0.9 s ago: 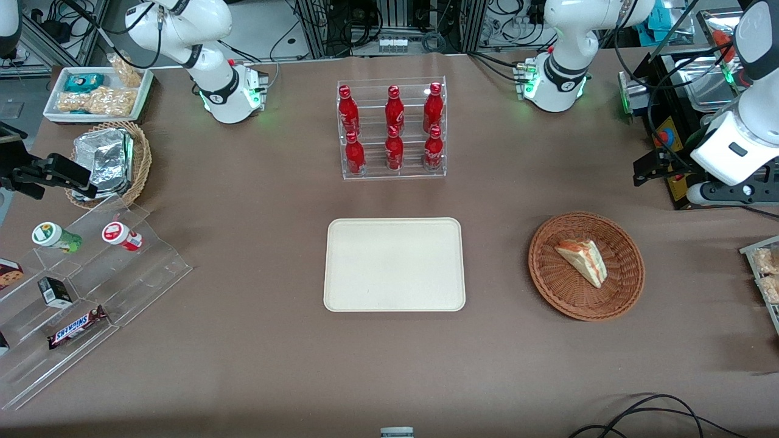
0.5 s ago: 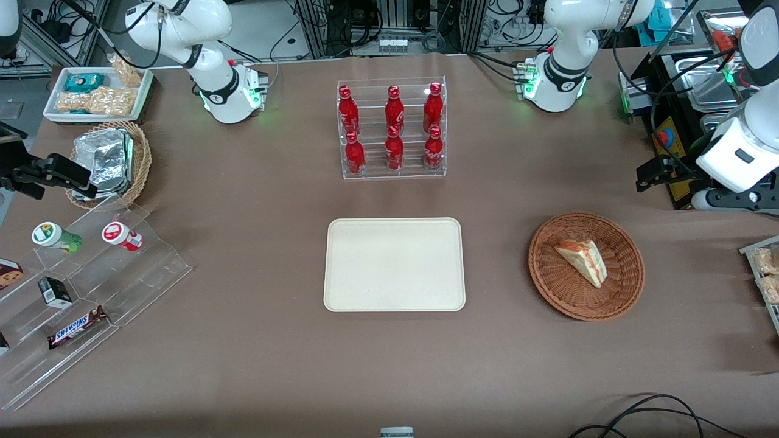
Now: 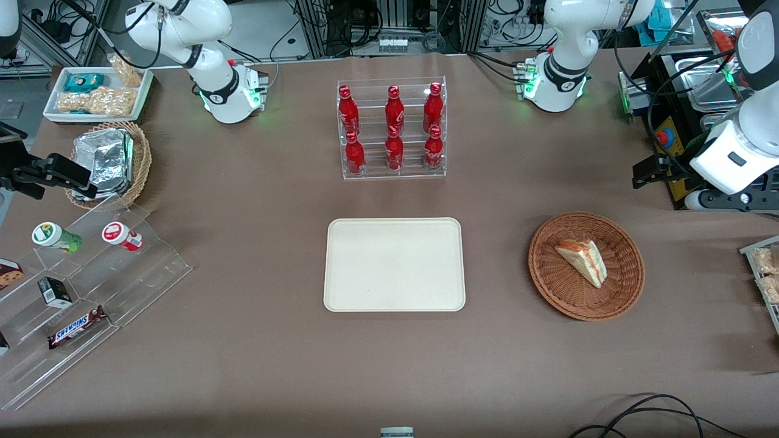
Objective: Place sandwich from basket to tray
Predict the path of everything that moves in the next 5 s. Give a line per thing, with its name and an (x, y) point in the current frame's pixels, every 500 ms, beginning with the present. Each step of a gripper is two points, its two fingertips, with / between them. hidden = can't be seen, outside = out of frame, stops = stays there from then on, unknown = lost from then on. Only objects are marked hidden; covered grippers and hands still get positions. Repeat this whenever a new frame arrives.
triangular sandwich: (584, 260) (584, 260) (584, 260) (584, 260) (584, 259) (587, 252) (533, 258) (451, 268) (401, 263) (392, 260) (392, 260)
gripper: (636, 185)/(684, 185) (617, 205)/(661, 206) (592, 232)/(629, 229) (582, 259)/(605, 237) (579, 264)/(591, 246) (593, 244)/(596, 239) (532, 246)/(537, 243) (449, 256)/(454, 255) (394, 249)/(398, 249) (391, 249)/(397, 248) (383, 248)/(412, 245)

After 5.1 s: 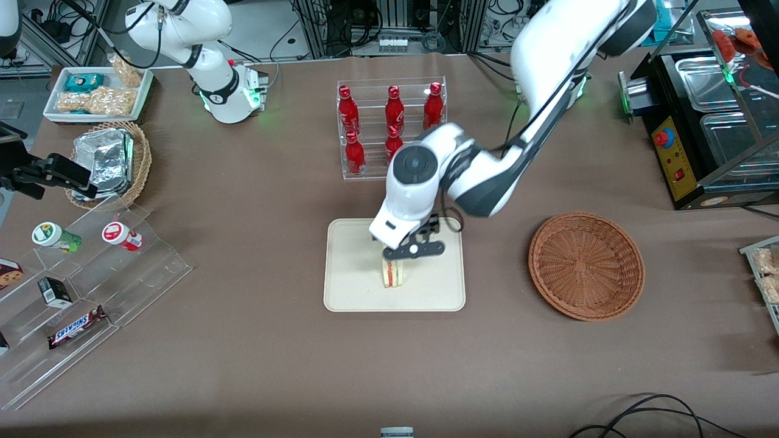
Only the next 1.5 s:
gripper: (388, 241)/(424, 236) (459, 245)/(497, 232) (523, 244)/(560, 226) (559, 223)/(598, 207)

